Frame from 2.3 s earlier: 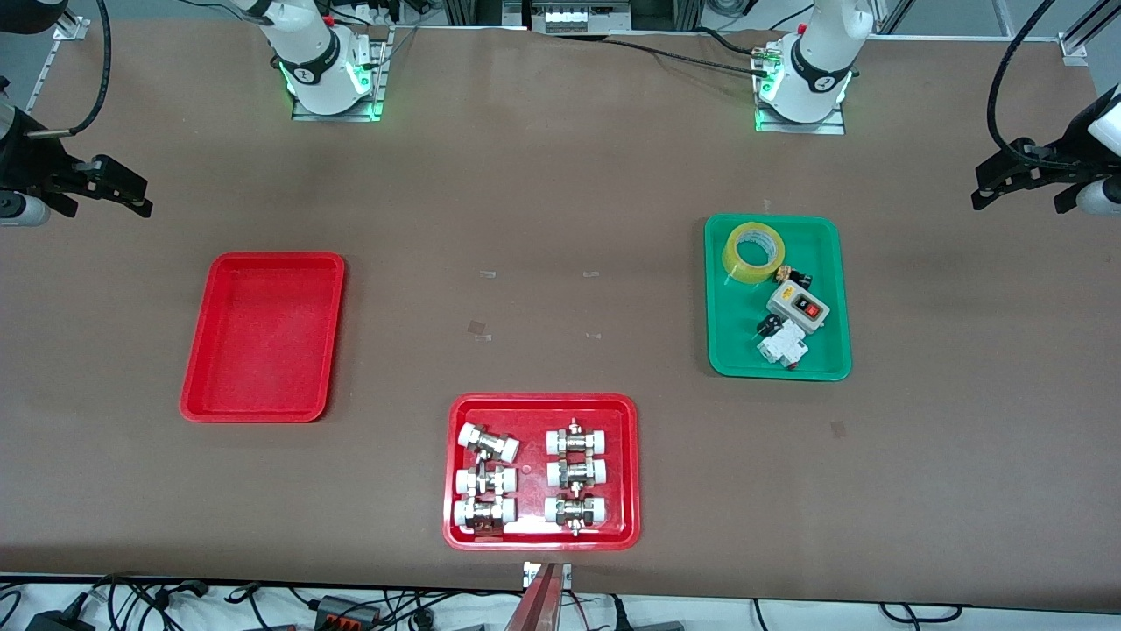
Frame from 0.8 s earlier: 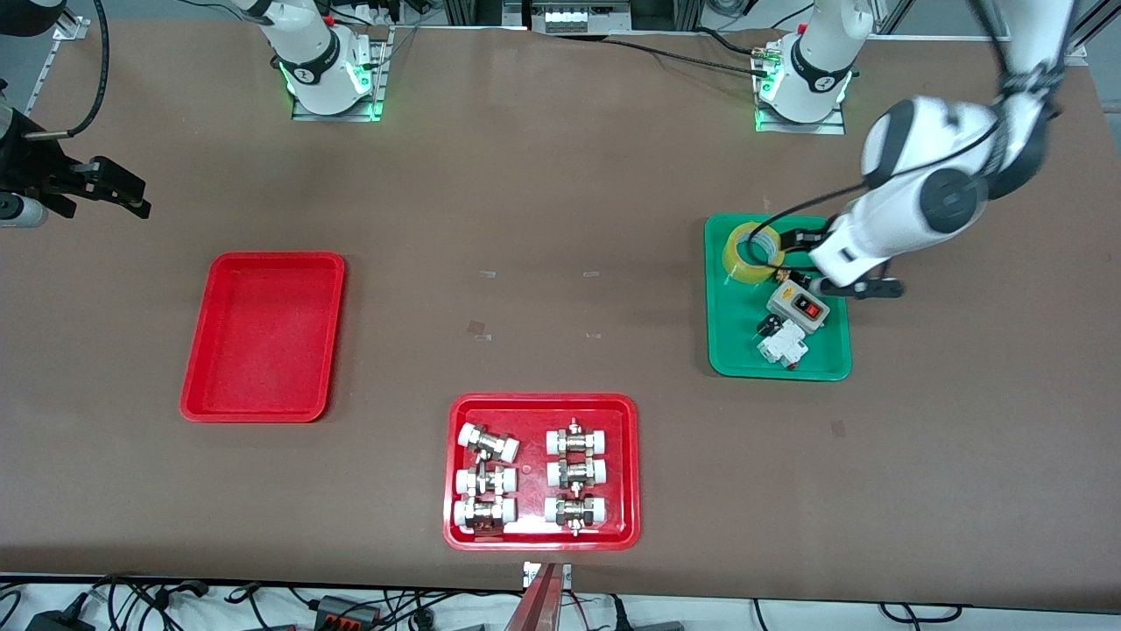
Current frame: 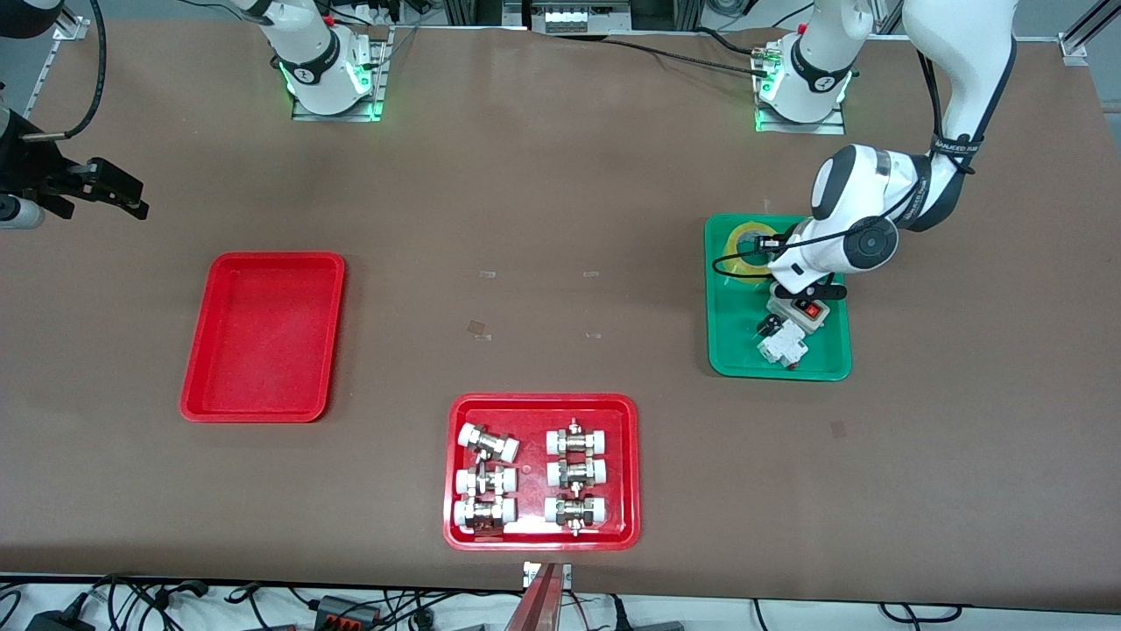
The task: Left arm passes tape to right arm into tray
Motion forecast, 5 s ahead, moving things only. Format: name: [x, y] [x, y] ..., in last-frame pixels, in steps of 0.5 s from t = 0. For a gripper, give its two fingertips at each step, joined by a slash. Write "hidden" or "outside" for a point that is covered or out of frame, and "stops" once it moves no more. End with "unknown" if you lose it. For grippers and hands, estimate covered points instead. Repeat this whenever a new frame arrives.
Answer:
yellow tape roll: [753, 252] [753, 250] [764, 251] [655, 220] [533, 193] [491, 191] [494, 200] [499, 206] stops
robot's left gripper: [763, 245]/[795, 245] [772, 245]/[782, 245] [787, 246]/[798, 246] [688, 218]/[699, 217] [546, 180]/[558, 178] [511, 177]/[523, 176] [518, 188]/[530, 185] stops
robot's right gripper: [72, 212]/[141, 213] [73, 213]/[142, 215] [74, 214]/[143, 215] [74, 213]/[143, 215] [94, 213]/[160, 212] [172, 236]/[230, 227] [285, 240]/[324, 213] [395, 231]/[426, 191] [440, 234]/[470, 196] [462, 236]/[490, 201] [459, 236]/[485, 200]

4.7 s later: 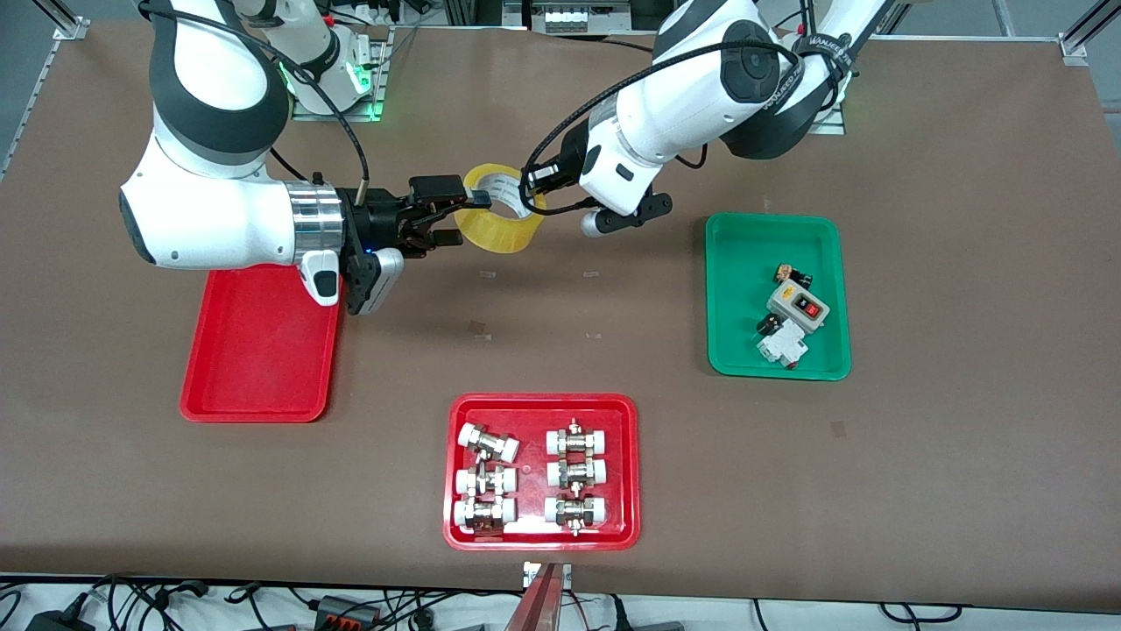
yellow tape roll: [499, 209] [499, 209] [500, 209] [501, 209] [501, 212] [501, 217] [450, 262] [349, 317] [288, 331] [278, 330] [273, 329]
robot's left gripper: [522, 194]/[534, 191] [522, 194]/[534, 191] [522, 194]/[534, 191] [523, 195]/[534, 192] [513, 196]/[547, 187] [553, 210]/[605, 195] [638, 242]/[690, 221] [736, 258]/[790, 234] [889, 247]/[953, 232] [984, 221]/[1055, 214] [971, 218]/[1044, 216]
robot's right gripper: [462, 236]/[489, 201] [459, 235]/[485, 200] [466, 230]/[487, 203] [472, 226]/[487, 204] [472, 227]/[487, 206] [469, 231]/[485, 210] [440, 270]/[455, 255] [314, 320]/[324, 317] [247, 327]/[253, 327] [243, 333]/[247, 331] [249, 325]/[252, 322]

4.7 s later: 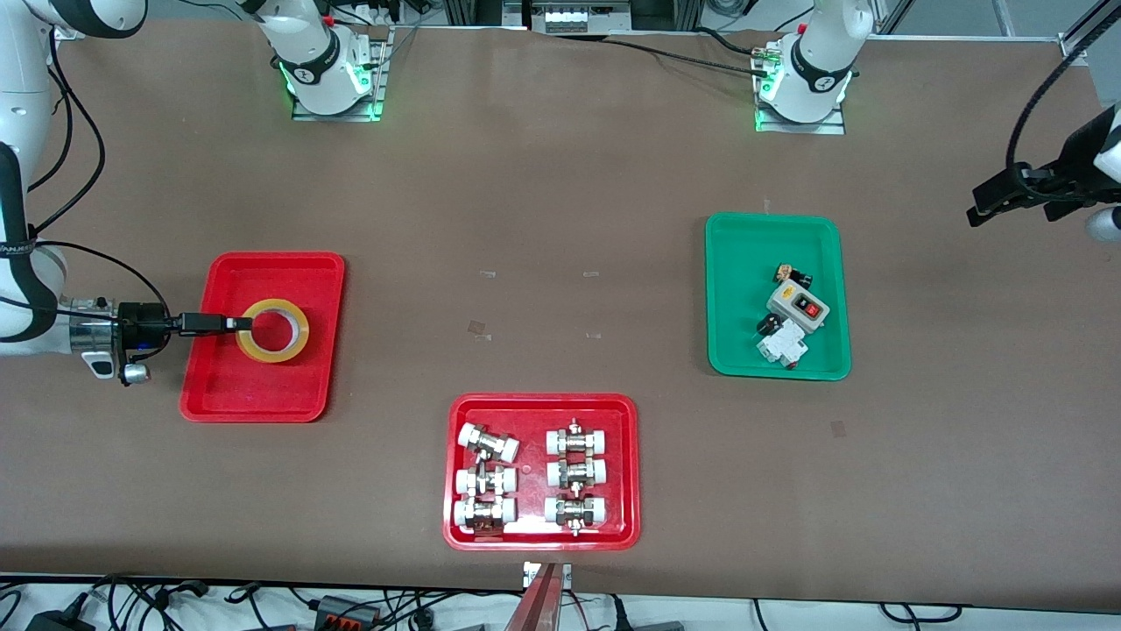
robot's left gripper: [973, 219]/[1045, 215] [977, 216]/[1053, 214] [992, 199]/[1070, 197] [987, 196]/[1065, 195] [998, 203]/[1075, 199] [1004, 207]/[1083, 203] [1006, 208]/[1084, 204] [1005, 211]/[1082, 206] [1009, 212]/[1086, 207] [997, 217]/[1073, 213] [995, 218]/[1071, 215]
robot's right gripper: [248, 326]/[251, 323] [249, 323]/[252, 321] [245, 323]/[248, 320] [224, 330]/[236, 324] [229, 335]/[243, 328] [232, 345]/[251, 335] [233, 351]/[257, 338] [219, 360]/[251, 341] [197, 368]/[236, 346] [149, 339]/[200, 331] [67, 305]/[133, 302]

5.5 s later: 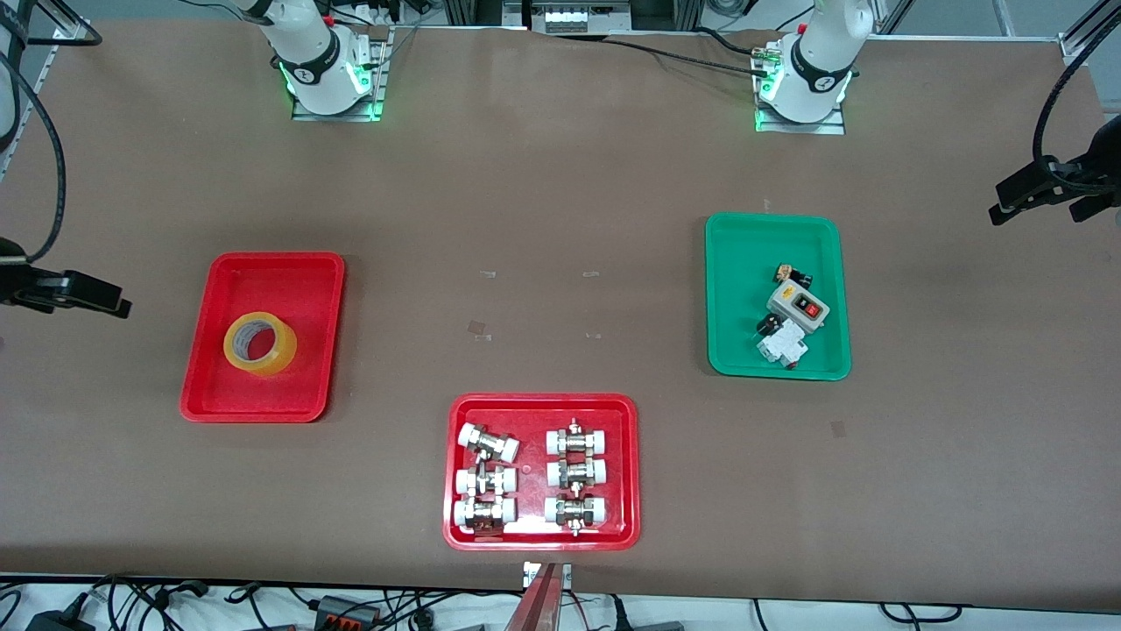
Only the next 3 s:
robot's right gripper: [57, 305]/[125, 310] [30, 288]/[102, 294] [63, 255]/[130, 260] [66, 245]/[133, 250] [67, 245]/[134, 250] [68, 242]/[136, 246] [69, 235]/[136, 239]

